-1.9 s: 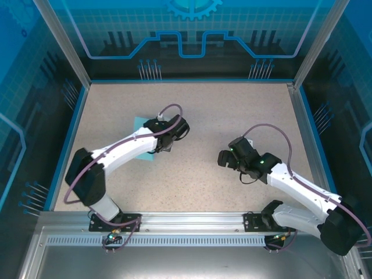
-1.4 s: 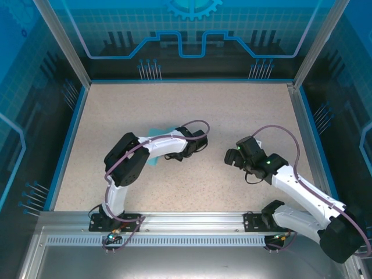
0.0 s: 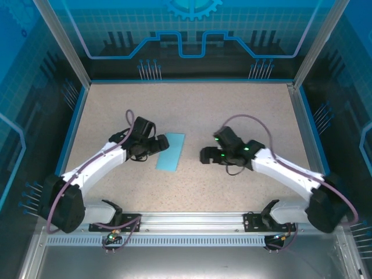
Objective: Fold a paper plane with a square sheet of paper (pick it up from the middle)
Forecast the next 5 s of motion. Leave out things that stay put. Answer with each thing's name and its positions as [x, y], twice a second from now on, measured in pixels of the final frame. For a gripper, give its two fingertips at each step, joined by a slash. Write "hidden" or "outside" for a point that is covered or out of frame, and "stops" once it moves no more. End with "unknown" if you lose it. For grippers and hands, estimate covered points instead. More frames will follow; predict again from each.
light blue paper sheet: [171, 152] [171, 152] [171, 153] [192, 165] stops
robot's left gripper: [147, 152]/[164, 145] [130, 167]/[146, 155] [131, 167]/[147, 156] [141, 166]/[157, 157] [171, 158]/[178, 155] [181, 154]/[186, 152] [181, 155]/[186, 152] [182, 154]/[187, 152] [187, 157]/[191, 155] [188, 163]/[191, 162] [186, 166]/[189, 165]
robot's right gripper: [204, 157]/[222, 157] [155, 145]/[172, 143] [154, 152]/[170, 150] [175, 167]/[191, 162] [195, 162]/[211, 165] [194, 178]/[205, 181] [191, 180]/[197, 182] [196, 183]/[197, 183] [201, 187]/[201, 187] [202, 185]/[202, 185] [196, 177]/[196, 177]

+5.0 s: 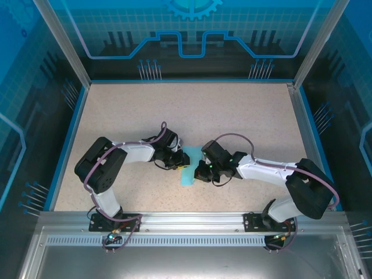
robot's left gripper: [186, 166]/[189, 165] [186, 162]/[189, 161] [180, 164]/[182, 163] [176, 168]/[178, 167] [179, 173]/[181, 172] [180, 174]/[182, 174] [181, 176]/[183, 176] [182, 177]/[184, 177] stops
robot's right gripper: [196, 177]/[196, 177] [192, 172]/[192, 172] [189, 169]/[189, 169] [188, 168]/[188, 168] stops

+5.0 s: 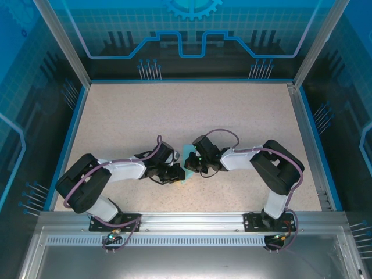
robot's right gripper: [186, 166]/[186, 166] [185, 166]/[185, 166] [186, 166]/[186, 166] [186, 166]/[186, 166] [186, 166]/[186, 166] [188, 160]/[191, 161] [191, 170]/[191, 170] stops

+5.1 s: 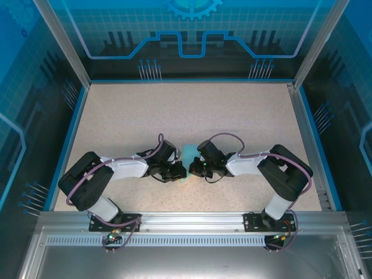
robot's left gripper: [185, 177]/[186, 177] [183, 180]/[184, 180] [183, 180]/[183, 179] [183, 179]/[184, 179] [183, 179]/[183, 179] [180, 180]/[181, 180] [183, 177]/[184, 176] [182, 179]/[183, 179] [178, 184]/[179, 183] [181, 175]/[183, 174] [186, 171]/[187, 171]
robot's right gripper: [190, 171]/[190, 171] [191, 171]/[191, 171] [198, 165]/[198, 165] [200, 161]/[200, 161] [193, 169]/[193, 169] [193, 169]/[193, 169] [192, 169]/[192, 169] [193, 169]/[193, 169] [192, 169]/[192, 169] [193, 172]/[193, 172] [194, 173]/[194, 173]

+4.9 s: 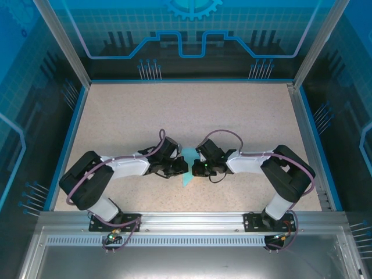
robot's left gripper: [187, 171]/[187, 171] [183, 166]/[183, 166] [181, 165]/[182, 165] [185, 167]/[186, 167] [185, 169]/[185, 169] [185, 169]/[185, 169] [185, 170]/[185, 169] [185, 161]/[187, 161] [182, 177]/[183, 177] [184, 184]/[185, 184] [183, 185]/[184, 185]
robot's right gripper: [194, 173]/[194, 173] [194, 173]/[194, 173] [195, 173]/[195, 173] [195, 174]/[195, 174] [196, 174]/[196, 174] [188, 179]/[188, 179] [184, 183]/[184, 183] [187, 175]/[187, 175] [192, 174]/[192, 174] [190, 177]/[190, 177] [190, 178]/[190, 178]

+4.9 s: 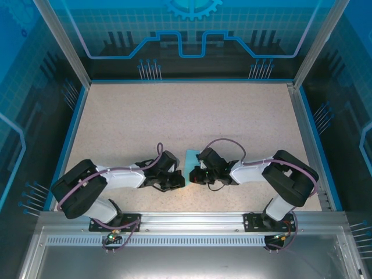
light blue paper sheet: [195, 164] [195, 164] [195, 164] [195, 164] [195, 164] [194, 164] [194, 164] [198, 156] [204, 151] [206, 158] [206, 160]
robot's left gripper: [183, 186]/[184, 185] [184, 185]/[185, 185] [185, 180]/[188, 180] [188, 172]/[190, 171] [185, 172]/[186, 172] [185, 172]/[186, 172] [183, 172]/[185, 172] [172, 159]/[183, 157] [176, 156]/[188, 160] [187, 159]/[195, 167] [193, 162]/[198, 168]
robot's right gripper: [190, 179]/[190, 179] [200, 172]/[200, 172] [210, 163]/[216, 165] [203, 169]/[211, 172] [199, 168]/[206, 171] [197, 167]/[203, 170] [197, 169]/[198, 169] [198, 153]/[198, 153] [204, 153]/[204, 153] [204, 156]/[204, 156] [202, 156]/[202, 156]

